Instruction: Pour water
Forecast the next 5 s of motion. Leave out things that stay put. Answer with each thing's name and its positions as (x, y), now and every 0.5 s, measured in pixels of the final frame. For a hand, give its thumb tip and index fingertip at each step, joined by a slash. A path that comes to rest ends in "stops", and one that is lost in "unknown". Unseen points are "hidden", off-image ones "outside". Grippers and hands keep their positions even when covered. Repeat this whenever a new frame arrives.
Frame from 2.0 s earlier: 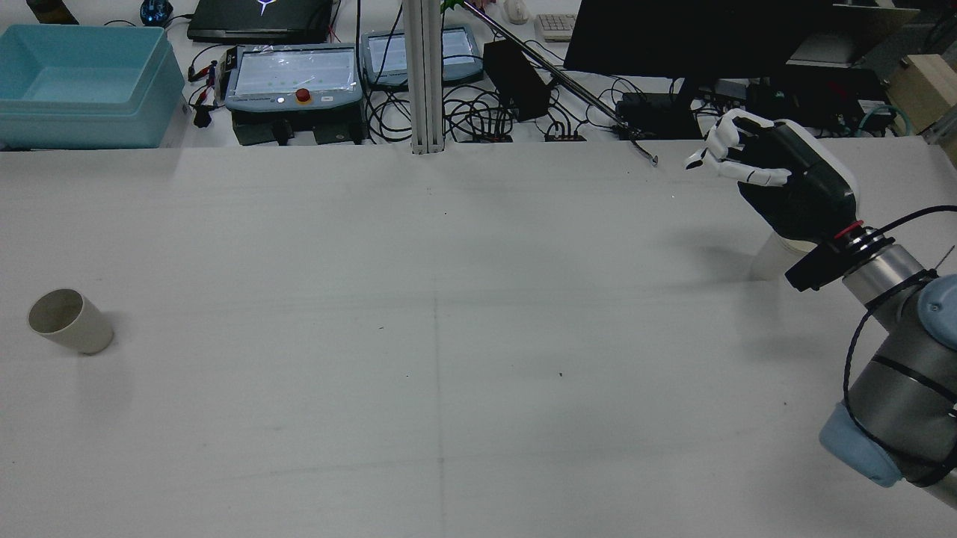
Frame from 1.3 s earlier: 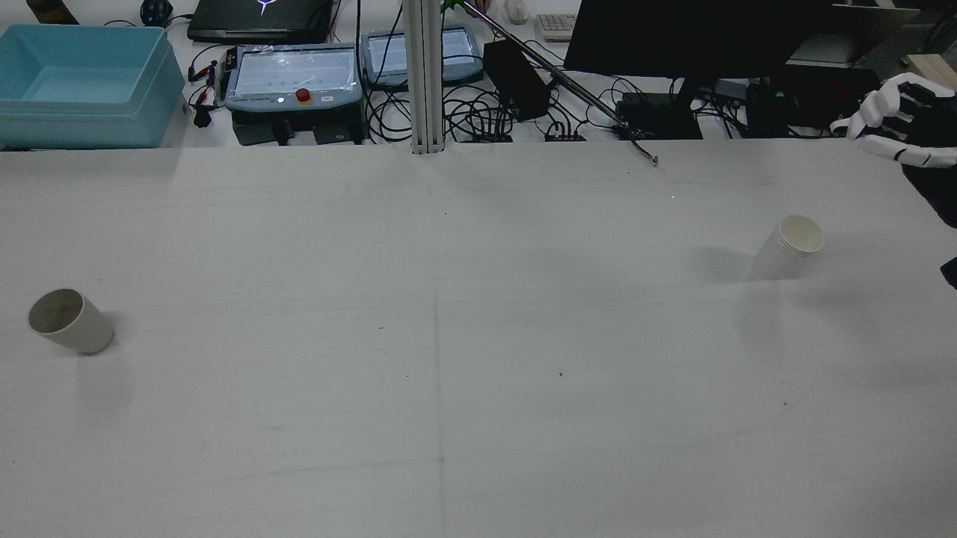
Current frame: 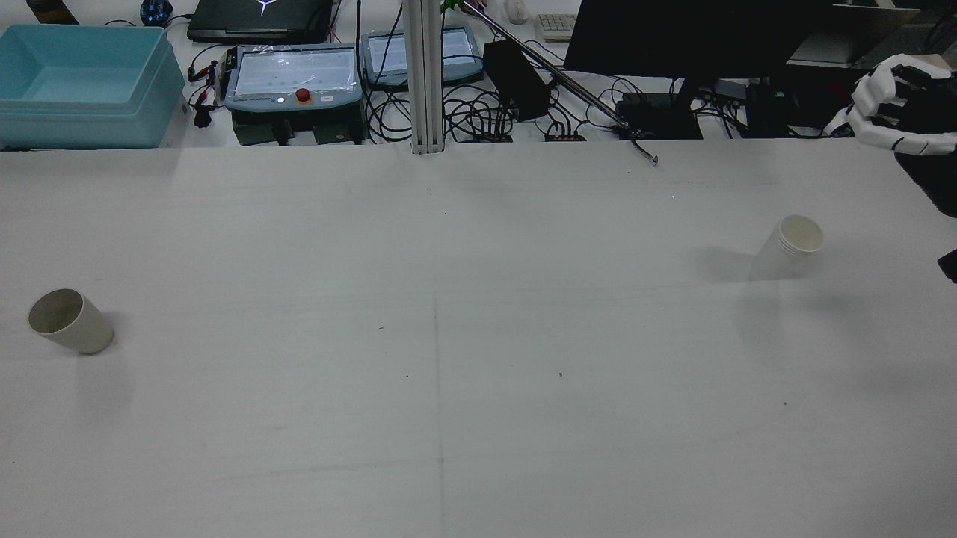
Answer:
beige cup: (72, 321) (72, 321) (72, 321) (72, 321) (72, 321) (72, 321) (75, 320) (77, 319) (82, 315) (90, 307) (93, 299)
left robot hand: outside outside (0, 374)/(16, 253) (1, 372)/(31, 255) (11, 369)/(55, 256) (41, 365)/(84, 253) (59, 366)/(102, 257) (77, 367)/(119, 261) (93, 365)/(131, 268) (109, 343)/(136, 270) (115, 316)/(140, 263)
right robot hand: (858, 134)/(824, 133) (854, 138)/(823, 136) (851, 142)/(821, 139) (850, 143)/(822, 141) (852, 144)/(824, 142) (856, 145)/(826, 142) (862, 145)/(831, 142) (868, 145)/(837, 142) (879, 138)/(847, 137) (894, 139)/(858, 126) (887, 184)/(855, 148)

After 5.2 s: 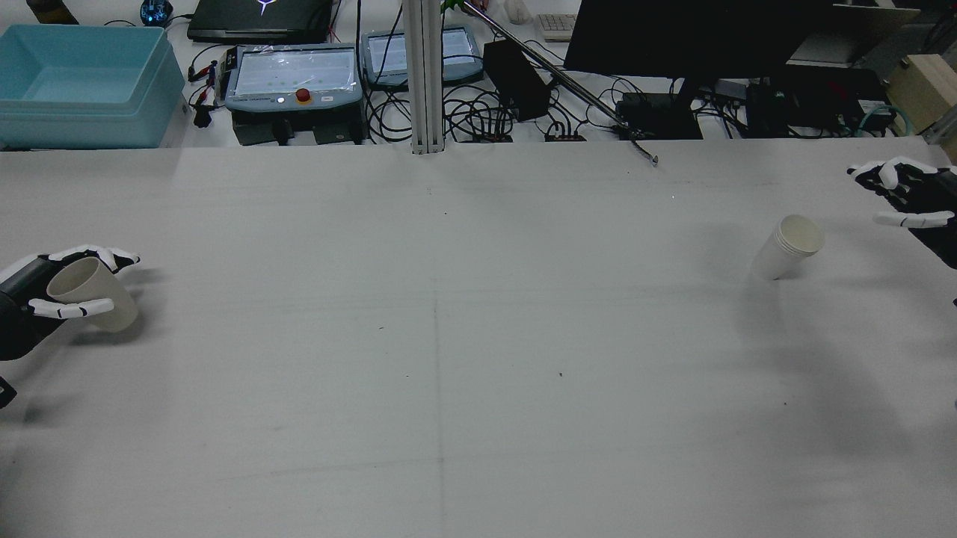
beige cup: (93, 294) (97, 290) (96, 289) (93, 288) (89, 288) (88, 287) (86, 285) (85, 285) (83, 285) (74, 286) (67, 287)
white paper cup: (788, 247) (788, 247) (788, 247) (788, 247) (788, 247) (787, 246) (784, 245) (781, 244) (775, 244) (759, 244) (755, 230)
left robot hand: (114, 305)/(141, 259) (118, 299)/(145, 252) (115, 298)/(144, 251) (112, 297)/(142, 251) (110, 298)/(140, 252) (109, 297)/(139, 250) (107, 296)/(138, 248) (105, 296)/(138, 248) (103, 296)/(136, 248) (93, 297)/(128, 248) (86, 298)/(123, 247)
right robot hand: (875, 218)/(849, 170) (872, 265)/(839, 208) (829, 278)/(805, 208) (822, 279)/(799, 209) (823, 269)/(803, 203) (823, 255)/(807, 192) (808, 255)/(794, 192) (794, 260)/(781, 195) (775, 264)/(761, 199) (746, 267)/(729, 203) (741, 256)/(721, 218)

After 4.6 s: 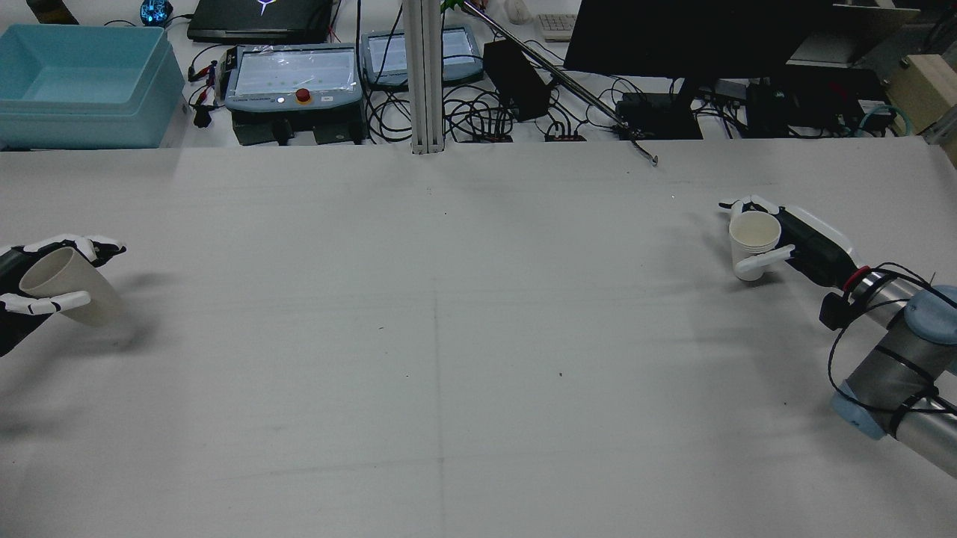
beige cup: (70, 287) (65, 287) (78, 279) (164, 269) (295, 282) (386, 285) (311, 271) (137, 276) (26, 287) (58, 280) (121, 273)
white paper cup: (754, 244) (756, 224) (789, 159) (757, 54) (592, 16) (454, 47) (530, 100) (726, 82) (837, 134) (847, 182) (842, 196)
left robot hand: (90, 297)/(126, 248) (85, 299)/(122, 247) (97, 291)/(136, 238) (186, 284)/(221, 234) (317, 305)/(347, 257) (409, 313)/(435, 264) (333, 296)/(366, 243) (156, 295)/(200, 239) (31, 294)/(70, 236) (72, 294)/(102, 230) (148, 297)/(171, 231)
right robot hand: (737, 267)/(719, 205) (742, 252)/(722, 223) (772, 198)/(752, 173) (730, 105)/(714, 76) (591, 57)/(563, 23) (477, 82)/(432, 26) (538, 145)/(491, 72) (706, 129)/(679, 87) (809, 173)/(793, 148) (823, 214)/(811, 191) (819, 225)/(810, 201)

